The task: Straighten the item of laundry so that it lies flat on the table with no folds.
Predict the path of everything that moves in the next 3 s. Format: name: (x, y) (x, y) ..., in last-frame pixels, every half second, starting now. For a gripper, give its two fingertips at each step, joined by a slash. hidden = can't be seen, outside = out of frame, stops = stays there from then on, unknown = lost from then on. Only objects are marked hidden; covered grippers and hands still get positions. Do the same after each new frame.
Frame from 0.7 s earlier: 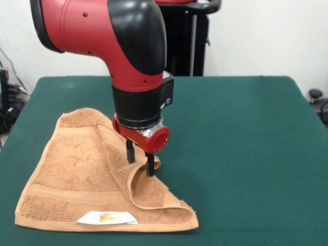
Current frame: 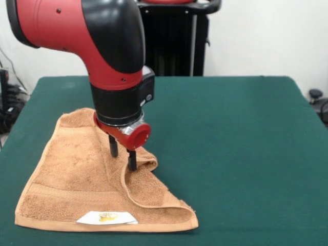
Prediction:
gripper: (131, 170)/(118, 159) (127, 171)/(114, 160) (126, 171)/(113, 160) (120, 166)/(118, 165) (120, 165)/(120, 165) (126, 166)/(126, 166) (148, 162)/(148, 162)

